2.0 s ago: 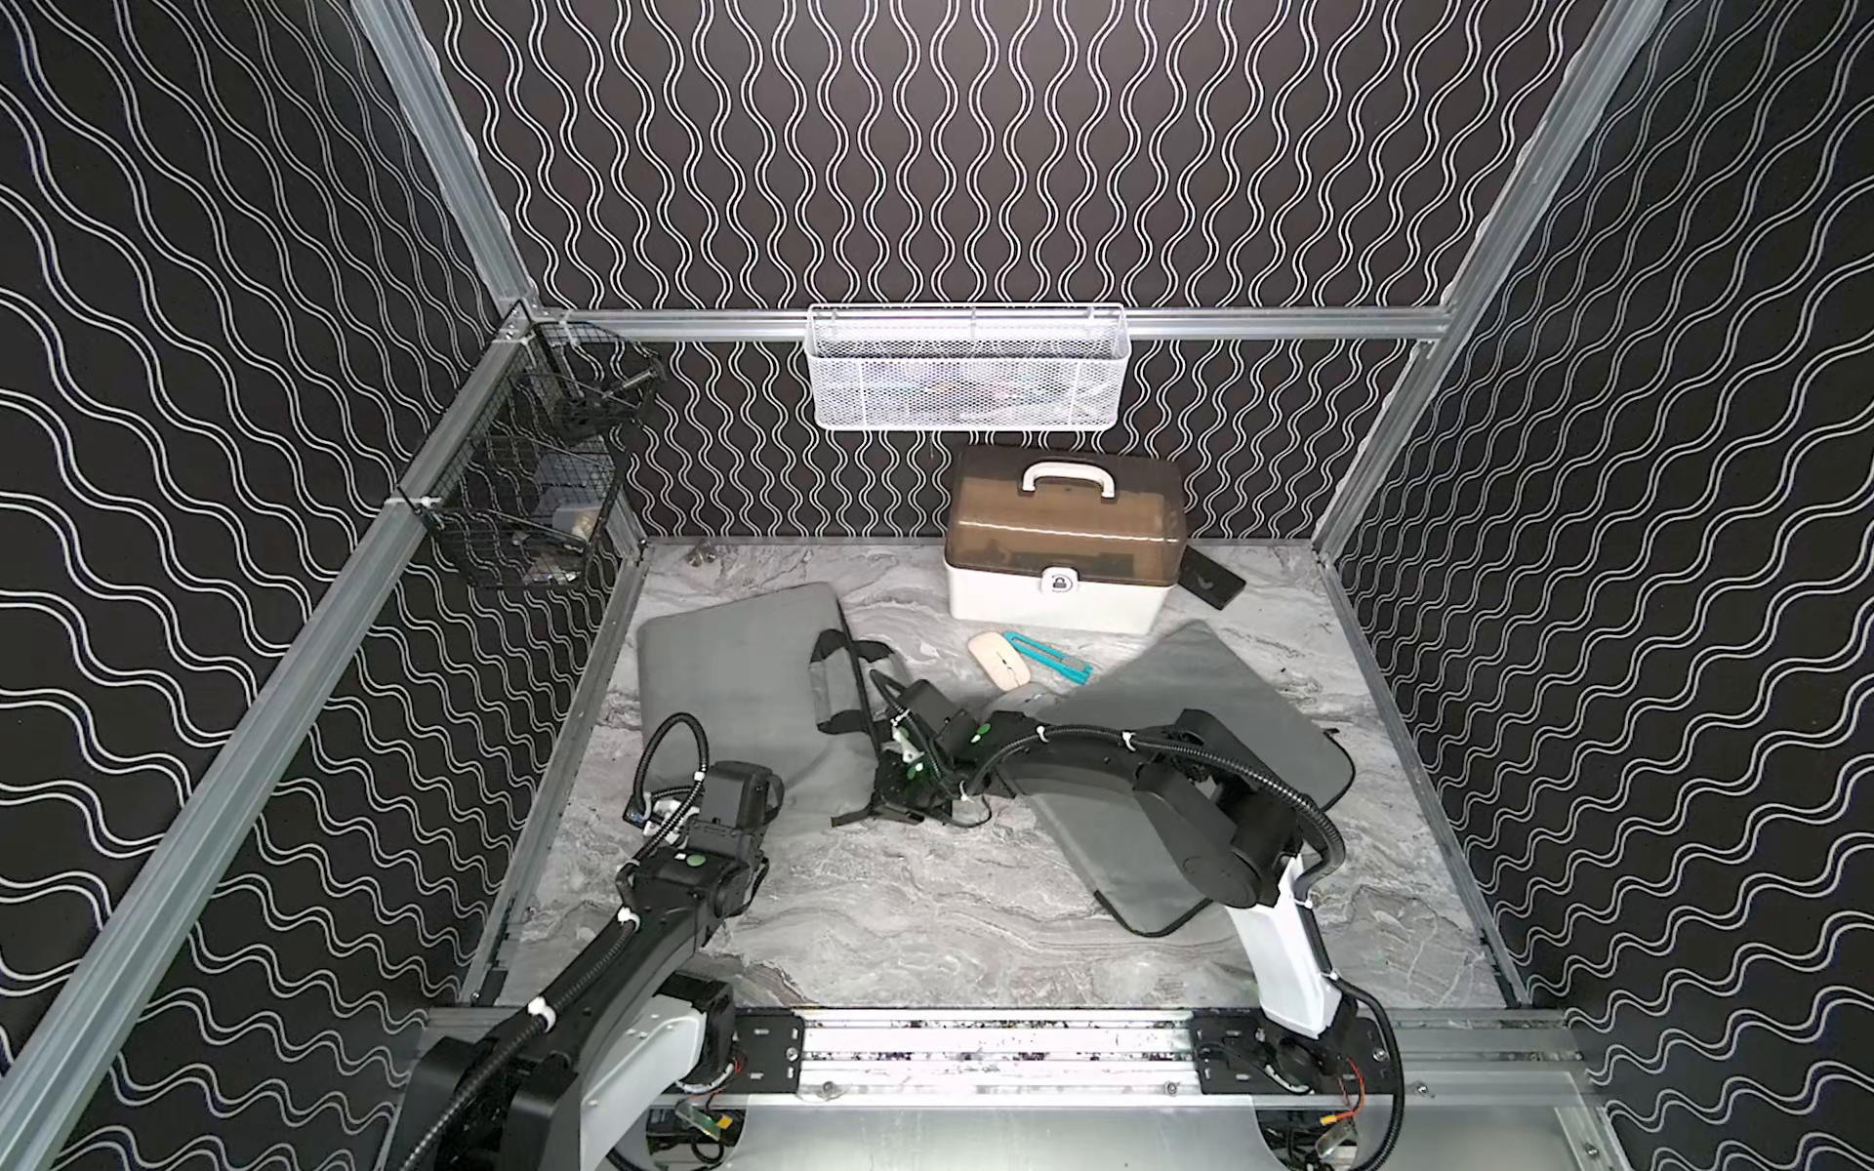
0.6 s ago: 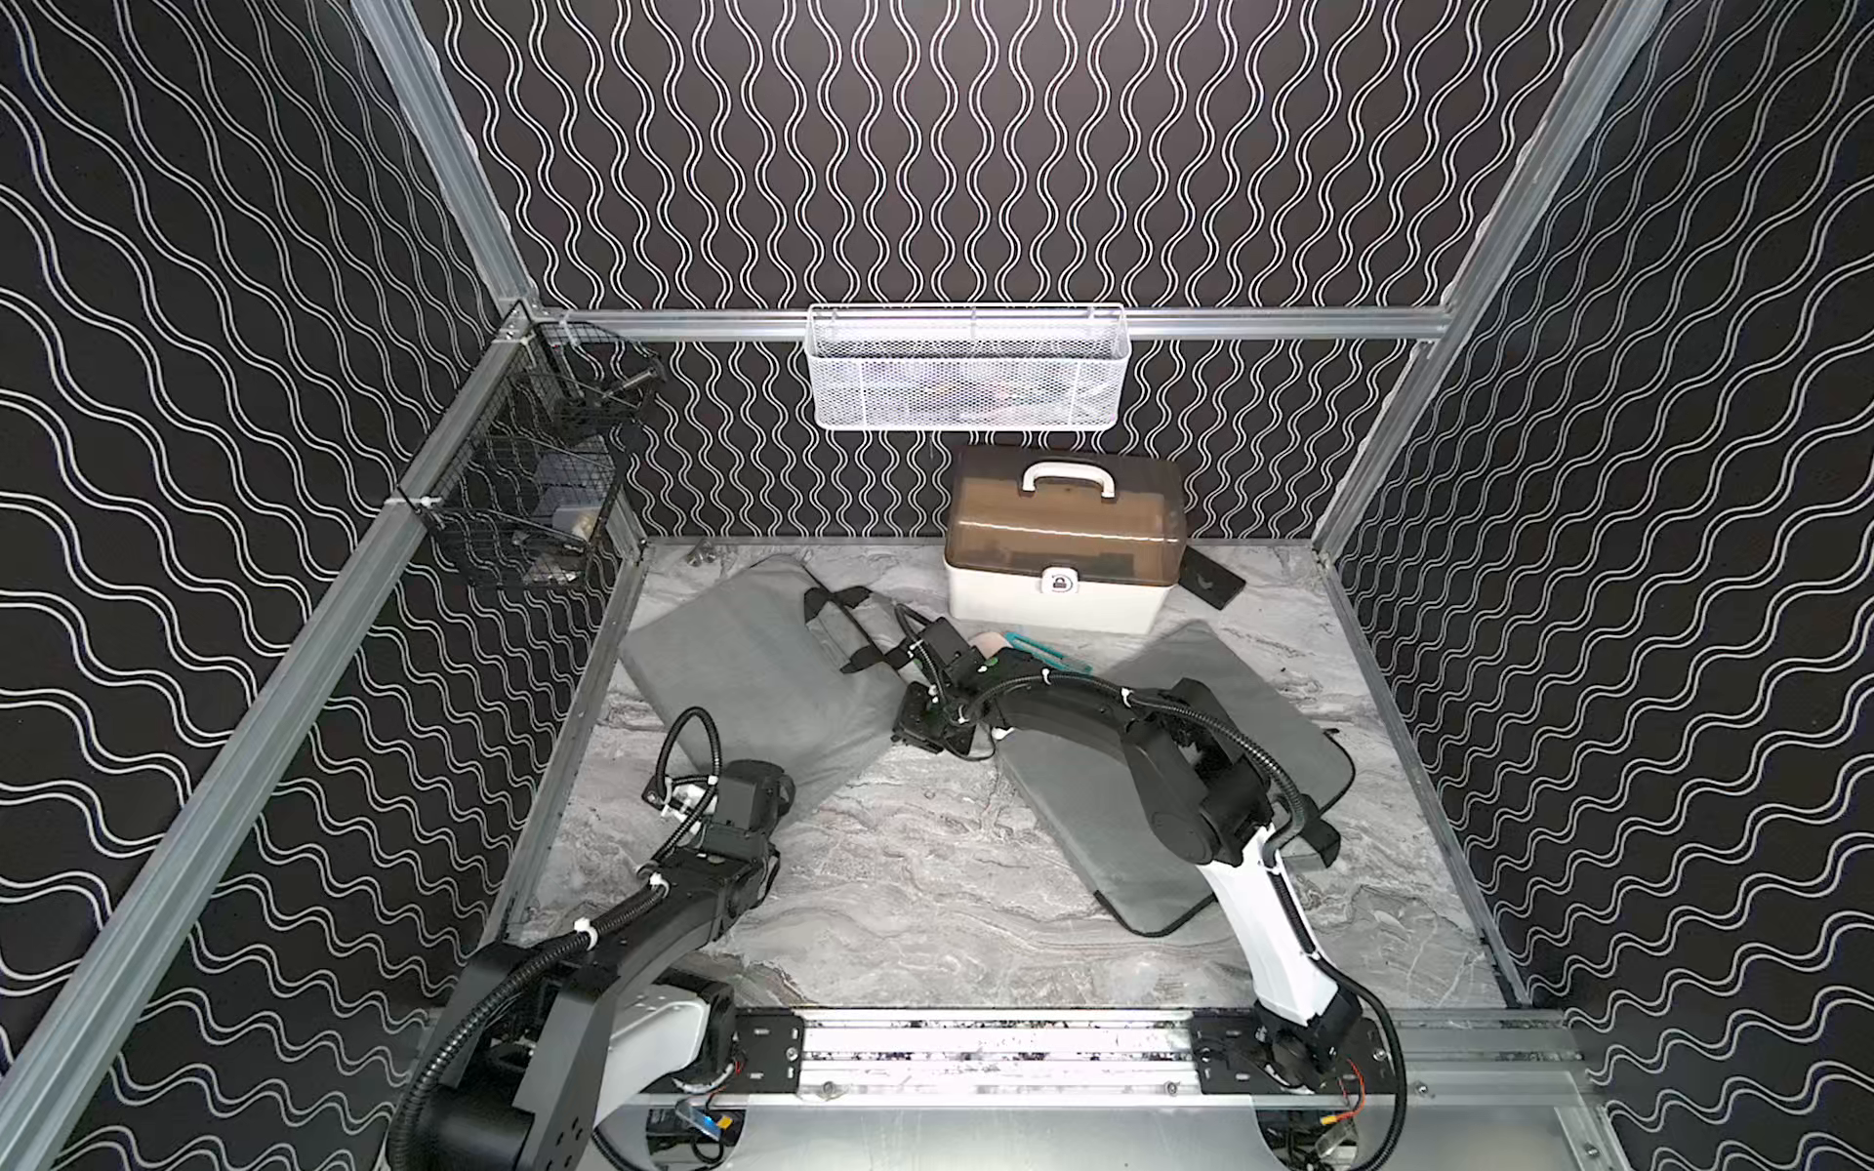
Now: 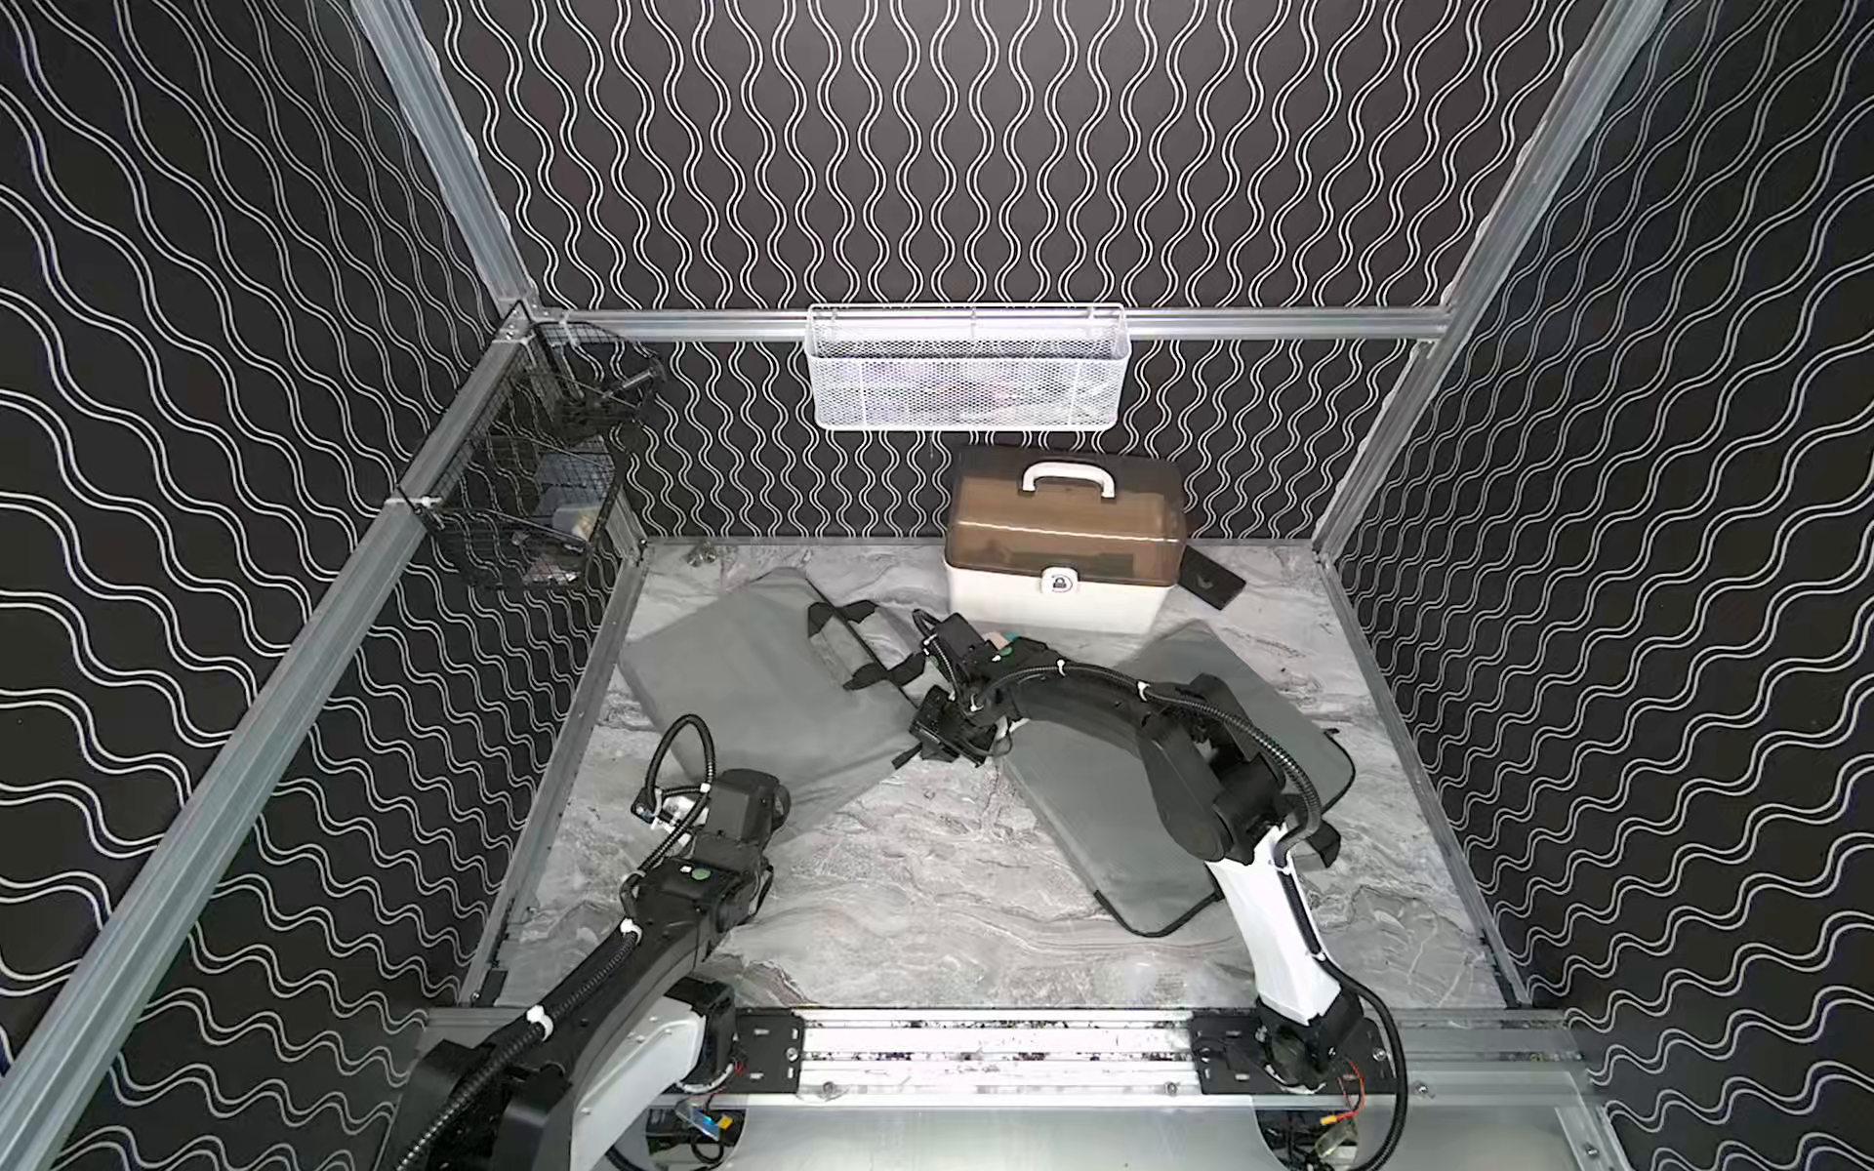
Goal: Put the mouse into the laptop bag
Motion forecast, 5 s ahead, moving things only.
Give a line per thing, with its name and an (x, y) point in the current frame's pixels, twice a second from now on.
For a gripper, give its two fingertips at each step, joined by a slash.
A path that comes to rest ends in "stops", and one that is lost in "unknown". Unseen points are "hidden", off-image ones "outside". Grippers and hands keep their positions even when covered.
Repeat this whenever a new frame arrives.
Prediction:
grey laptop bag with black handles: (767, 694) (775, 697) (770, 700) (764, 706) (782, 729) (793, 732) (793, 732) (793, 732) (789, 740) (775, 758) (762, 768)
pale pink mouse: (998, 659) (998, 659) (998, 659) (998, 659) (998, 659) (998, 659) (998, 659) (998, 659) (994, 662) (987, 679) (956, 705)
robot's left gripper: (736, 819)/(739, 814) (735, 821)/(738, 815) (731, 827)/(734, 821) (705, 820)/(713, 808) (663, 805)/(717, 737) (723, 753)/(777, 707) (829, 695)/(878, 674) (845, 694)/(860, 689) (846, 695)/(848, 694) (833, 696)/(835, 694) (828, 699)/(831, 698)
robot's right gripper: (927, 753)/(928, 754) (929, 763)/(931, 764) (898, 793)/(899, 794) (866, 832)/(868, 833) (851, 792)/(907, 801) (1018, 692)/(1083, 712) (1001, 666)/(1064, 667) (984, 669)/(1038, 663) (968, 675)/(1014, 668) (966, 661)/(1005, 655) (955, 681)/(992, 678)

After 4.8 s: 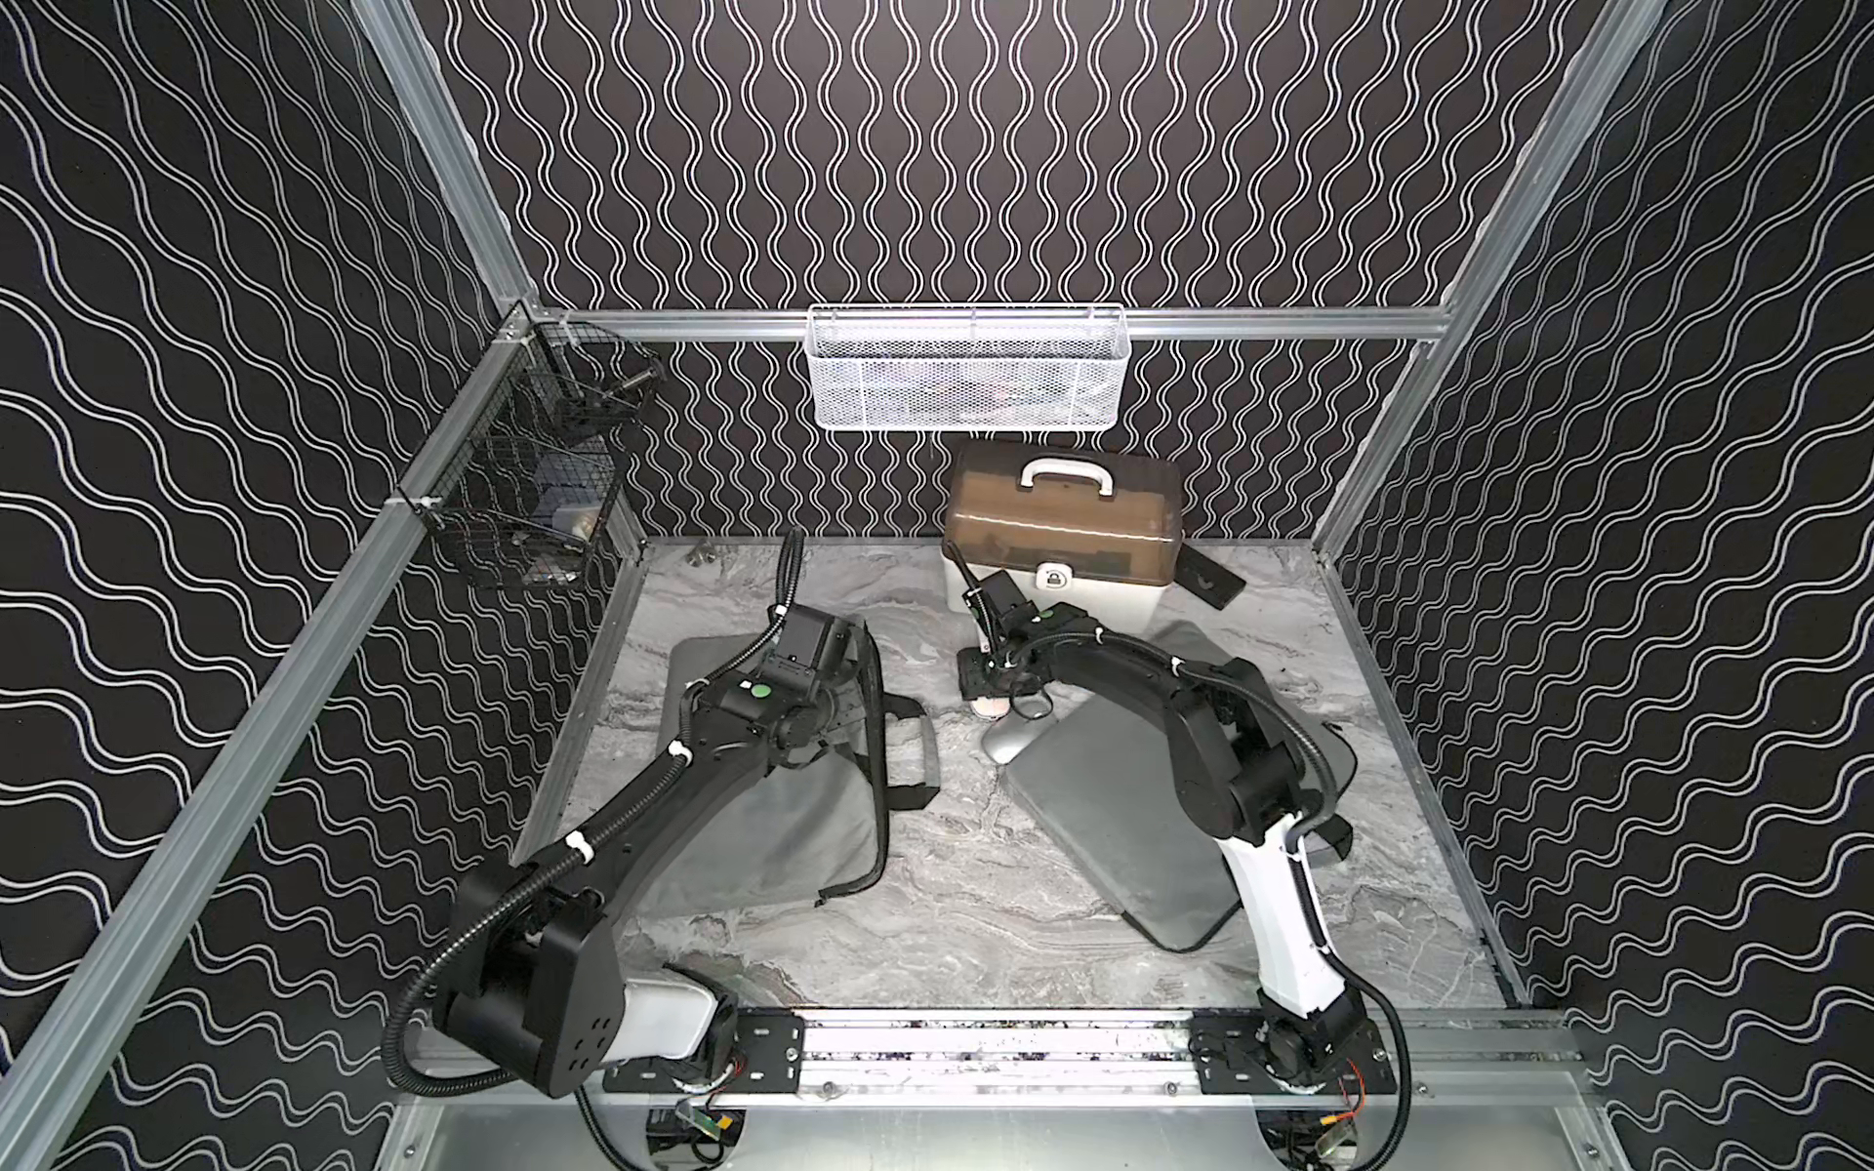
pale pink mouse: (987, 697) (911, 717) (887, 732) (876, 717) (873, 713) (871, 708) (866, 699) (864, 697) hidden hidden hidden
robot's left gripper: (831, 697)/(833, 696) (828, 698)/(831, 697) (830, 704)/(833, 703) (837, 704)/(839, 703) (837, 705)/(840, 705) (840, 709)/(842, 708) (845, 710)/(847, 709) (847, 707)/(849, 706) (848, 705)/(850, 704) (812, 713)/(865, 692) (711, 868)/(774, 807)
robot's right gripper: (962, 683)/(998, 679) (908, 726)/(944, 720) (858, 711)/(894, 712) (842, 689)/(878, 694) (871, 715)/(911, 718) (894, 739)/(912, 735) (866, 719)/(877, 715) (865, 721)/(884, 716) (848, 701)/(861, 698) (873, 710)/(910, 703) (863, 773)/(915, 762)

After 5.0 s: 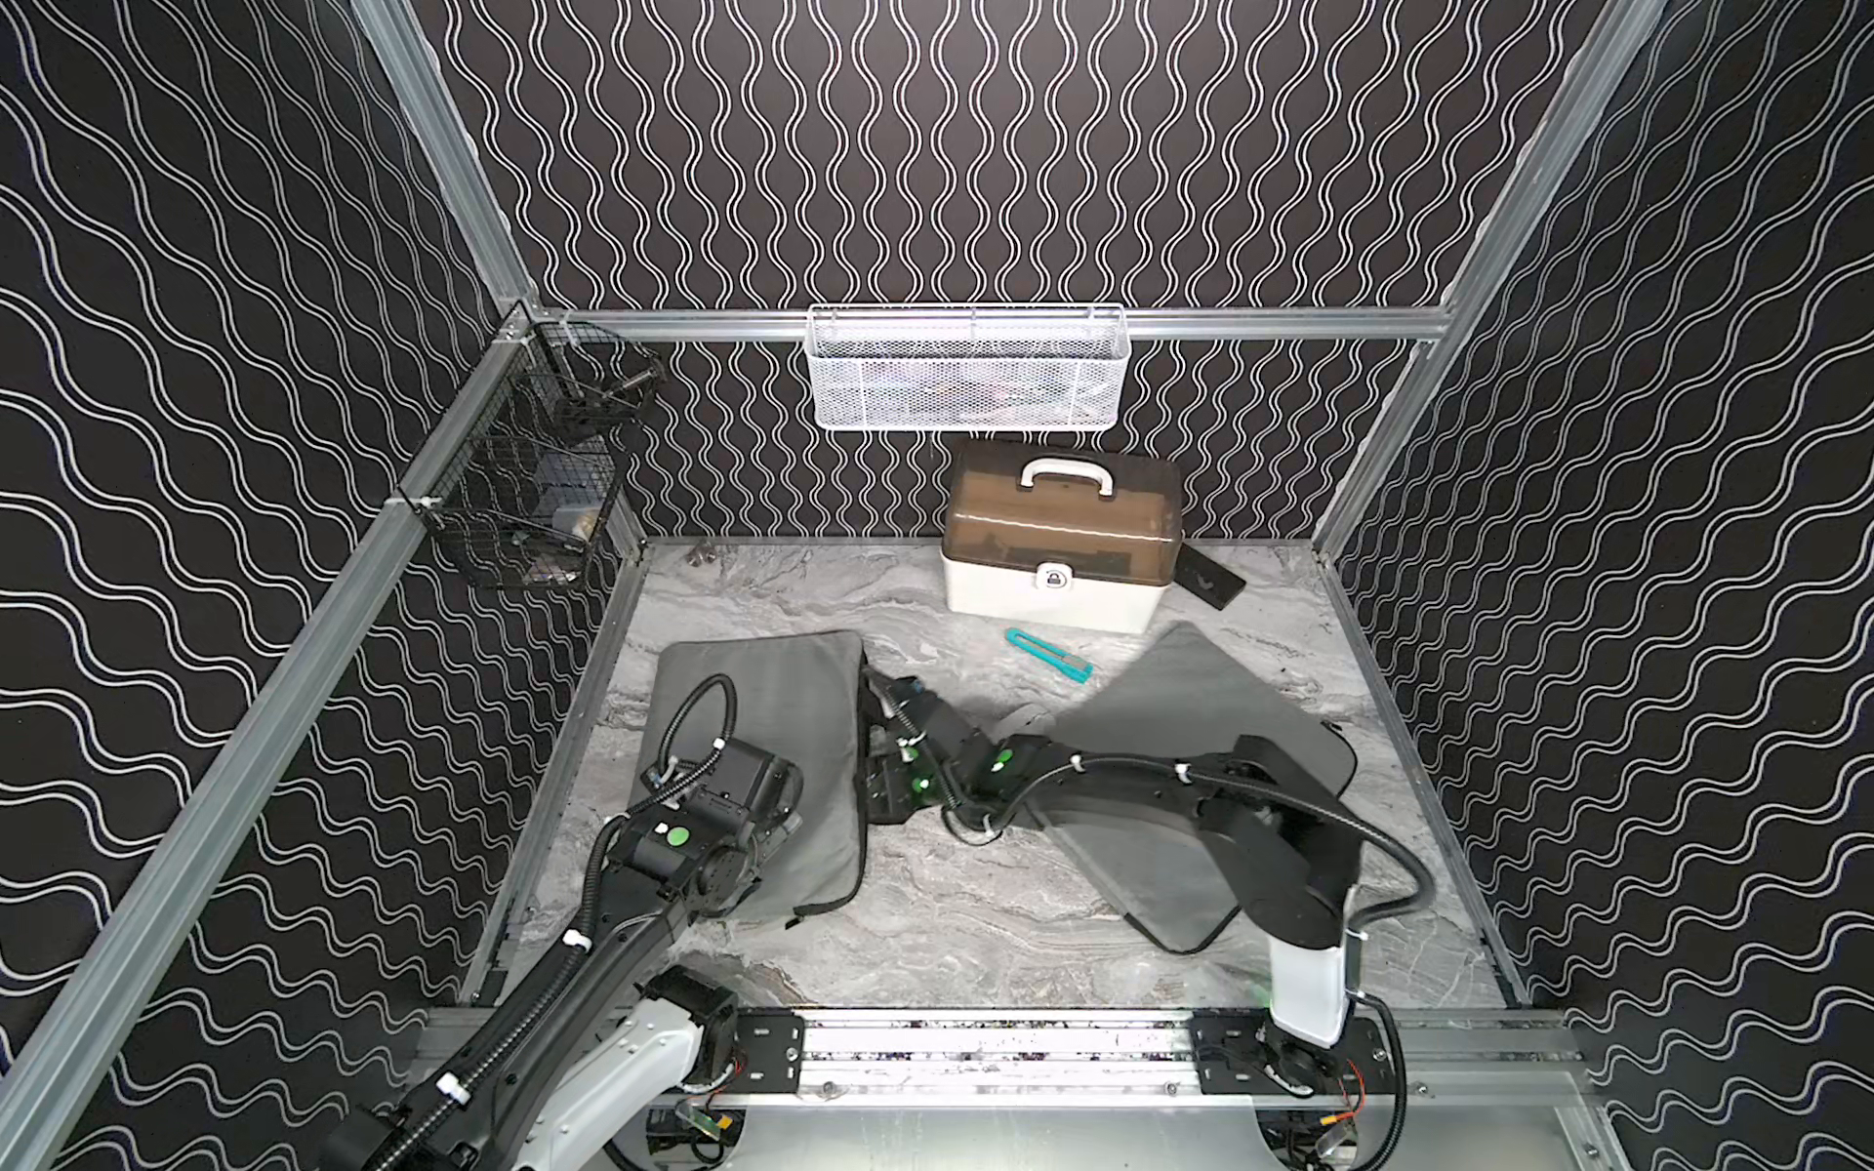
grey laptop bag with black handles: (750, 773) (750, 773) (752, 754) (751, 740) (750, 726) (750, 726) (750, 720) (753, 717) stops
robot's left gripper: (709, 876)/(772, 814) (723, 915)/(777, 848) (729, 883)/(779, 813) (715, 876)/(764, 805) (707, 872)/(765, 808) (704, 857)/(766, 797) (695, 866)/(757, 804) (713, 889)/(771, 827) (751, 879)/(785, 831) (756, 831)/(760, 825) (757, 827)/(759, 823)
robot's right gripper: (855, 780)/(908, 768) (836, 779)/(878, 770) (829, 712)/(858, 707) (870, 778)/(924, 760) (853, 870)/(907, 845) (835, 851)/(890, 830) (846, 837)/(880, 826) (874, 849)/(875, 848) (860, 852)/(902, 831) (836, 833)/(878, 814) (834, 817)/(875, 800)

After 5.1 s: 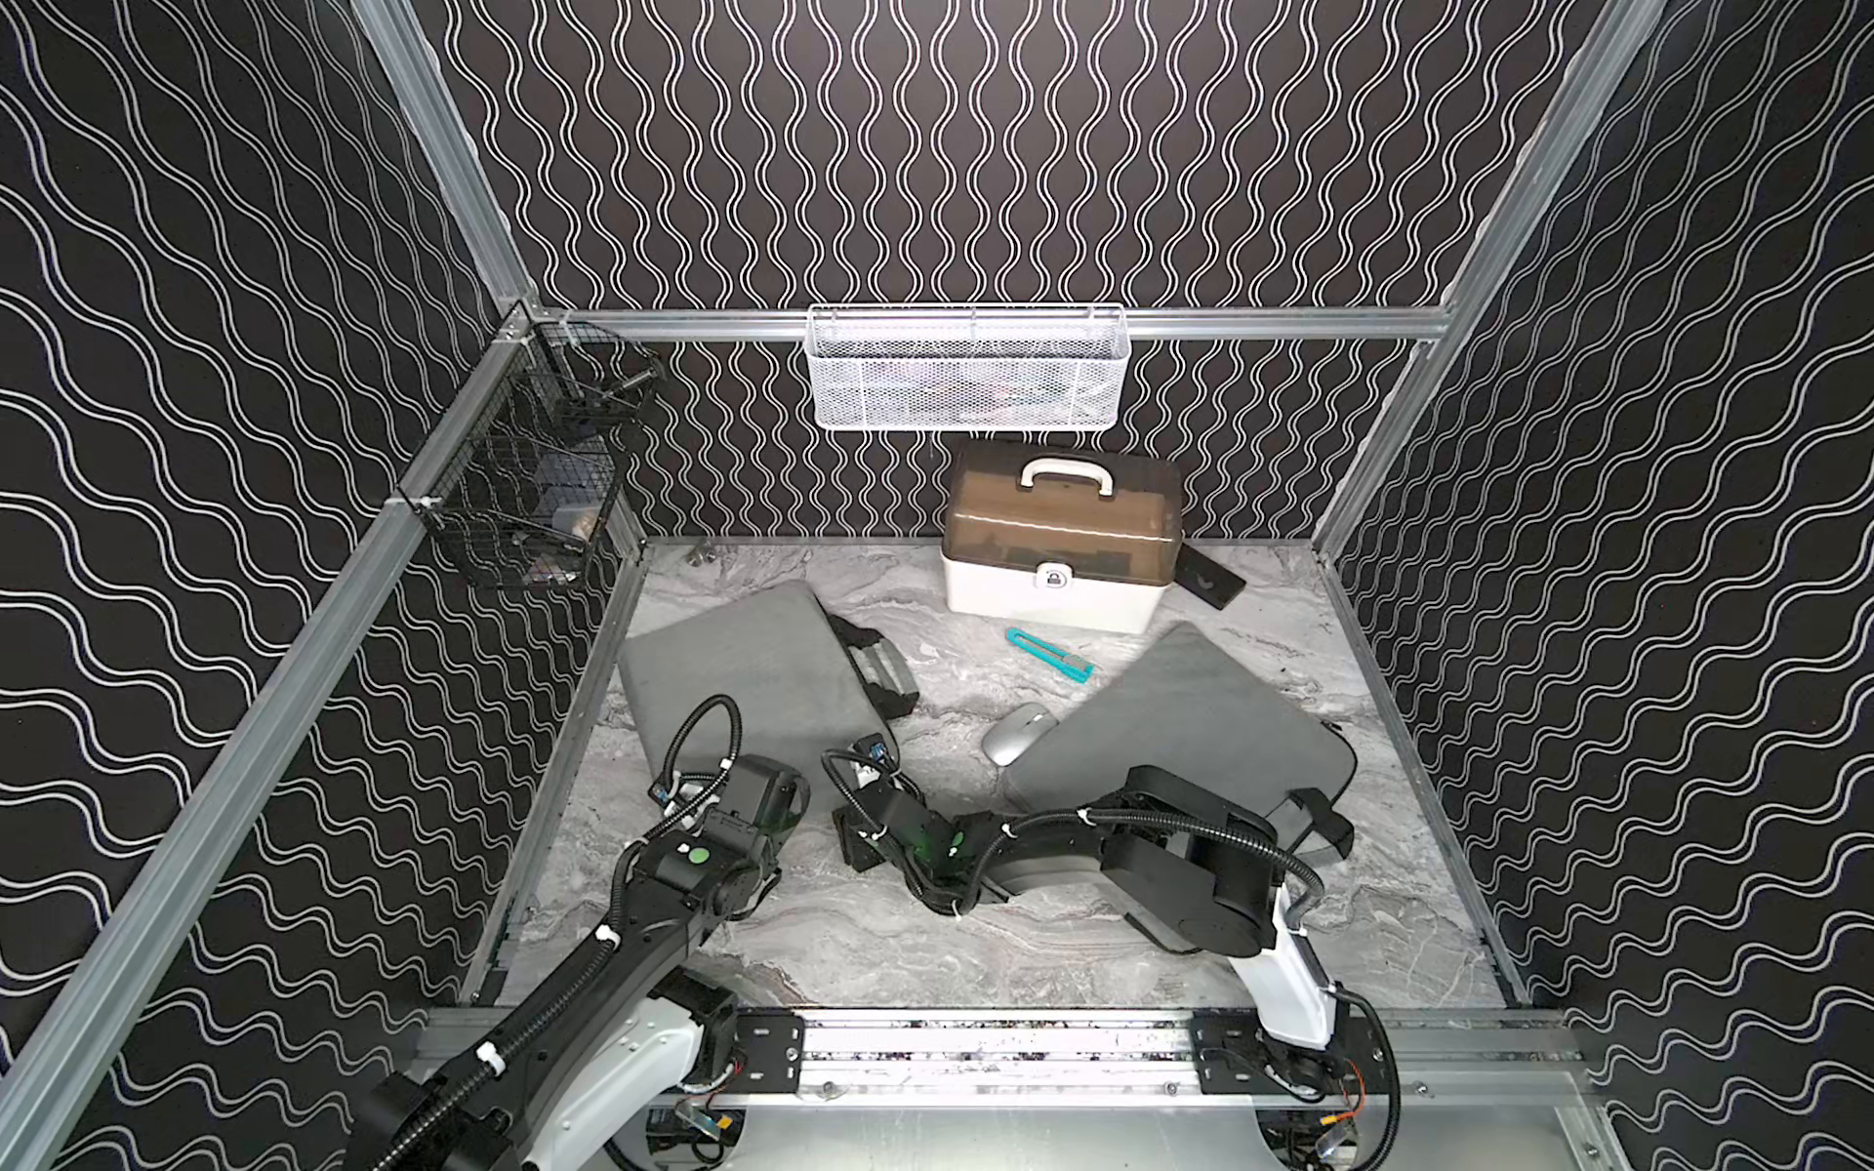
grey laptop bag with black handles: (755, 703) (755, 703) (753, 711) (758, 720) (733, 715) (726, 713) (726, 718) (735, 723) (750, 729) (765, 727) (776, 738)
robot's left gripper: (756, 827)/(759, 824) (756, 829)/(758, 825) (733, 842)/(736, 838) (690, 843)/(692, 839) (668, 871)/(694, 822) (730, 891)/(755, 832) (744, 856)/(746, 853) (737, 852)/(739, 848) (698, 860)/(700, 856) (674, 836)/(681, 819) (698, 838)/(742, 772)
robot's right gripper: (837, 815)/(877, 799) (855, 805)/(857, 804) (886, 808)/(889, 807) (858, 848)/(860, 847) (805, 835)/(807, 834) (791, 854)/(793, 853) (786, 872)/(788, 870) (852, 793)/(854, 791) (941, 722)/(943, 722) (950, 744)/(953, 744) (912, 808)/(915, 808)

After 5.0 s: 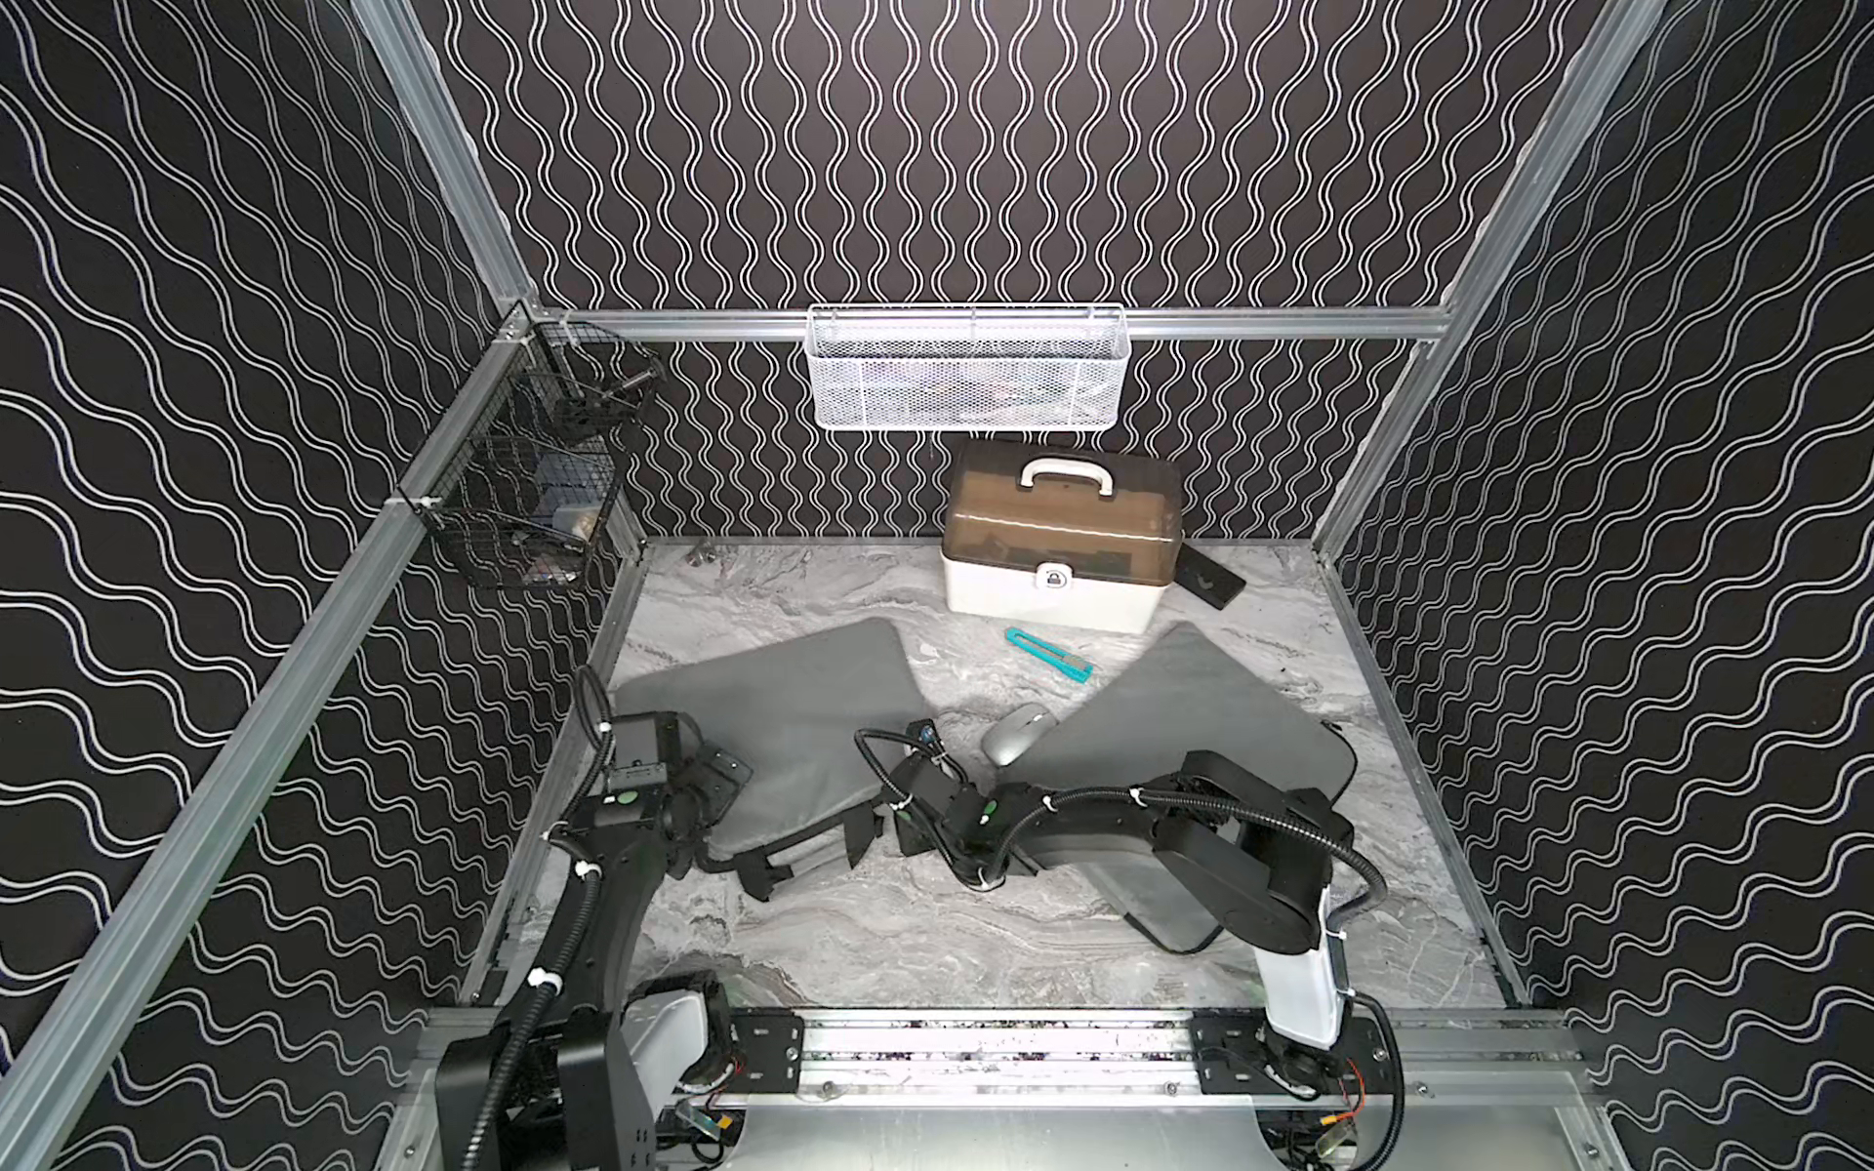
grey laptop bag with black handles: (776, 738) (773, 754) (802, 734) (781, 714) (776, 708) (776, 708) stops
robot's left gripper: (698, 838)/(742, 772) (725, 856)/(770, 793) (706, 812)/(751, 757) (677, 810)/(722, 740) (761, 877)/(798, 810) (796, 833)/(811, 806) (793, 807)/(795, 804) (759, 816)/(769, 799) (747, 864)/(766, 834) (766, 849)/(767, 846) (765, 838)/(766, 835)
robot's right gripper: (912, 808)/(915, 807) (897, 827)/(899, 826) (876, 854)/(878, 852) (838, 849)/(840, 848) (844, 857)/(846, 856) (842, 874)/(843, 872) (870, 855)/(871, 853) (828, 875)/(829, 873) (801, 873)/(802, 871) (798, 877)/(799, 875) (852, 836)/(853, 835)

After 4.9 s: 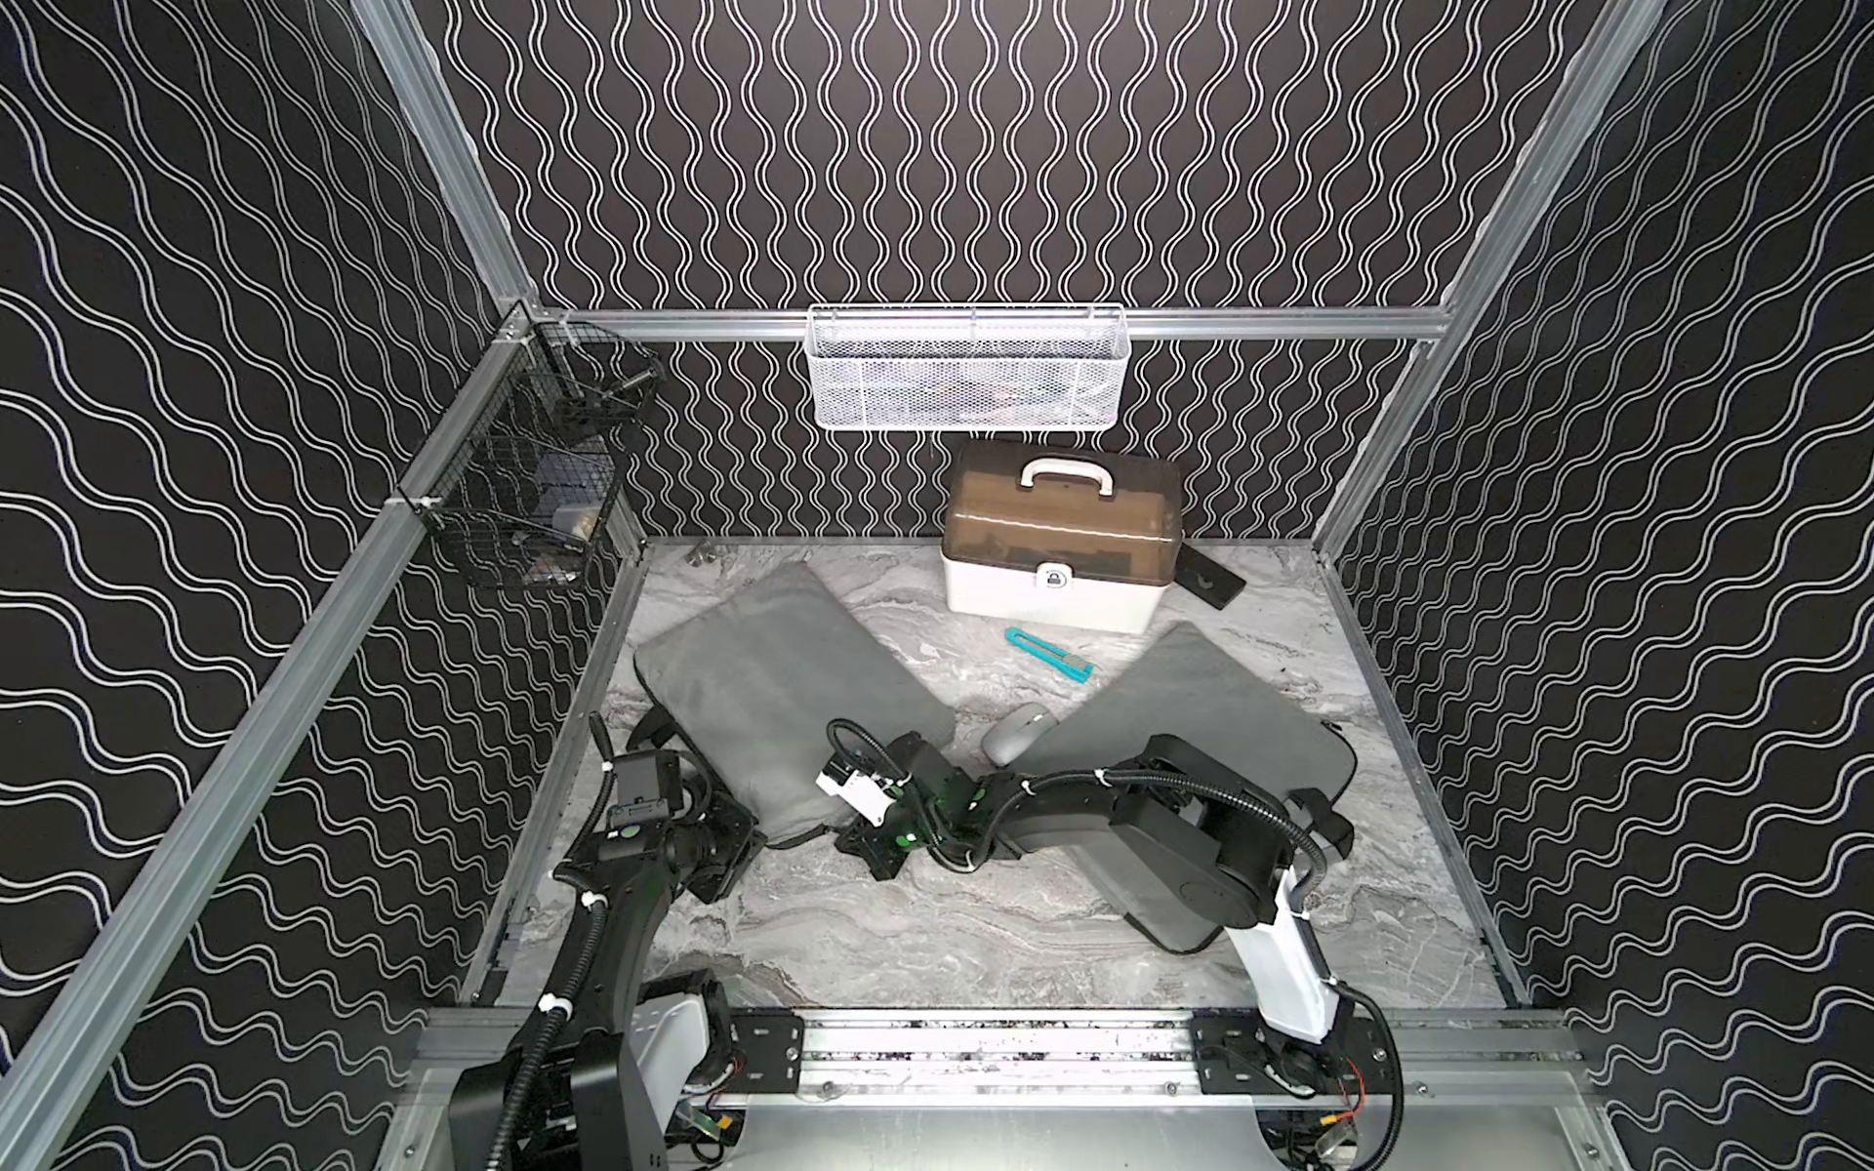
grey laptop sleeve with black zipper: (1180, 779) (1180, 779) (1180, 779) (1180, 779) (1180, 779) (1180, 779) (1180, 779) (1151, 763) (1124, 754) stops
robot's left gripper: (758, 840)/(760, 837) (745, 837)/(747, 834) (712, 831)/(714, 827) (654, 788)/(675, 759) (757, 759)/(804, 718) (906, 791)/(961, 776) (992, 796)/(1044, 789) (1010, 770)/(1015, 769) (968, 747)/(973, 745) (954, 711)/(978, 706) (916, 727)/(979, 712)
robot's right gripper: (843, 841)/(844, 839) (883, 828)/(932, 788) (965, 739)/(1029, 734) (952, 724)/(1016, 722) (1086, 741)/(1153, 767) (1186, 799)/(1247, 850) (1214, 820)/(1266, 884) (1171, 795)/(1203, 829) (1098, 823)/(1129, 846) (1022, 825)/(1067, 846) (1066, 808)/(1128, 837)

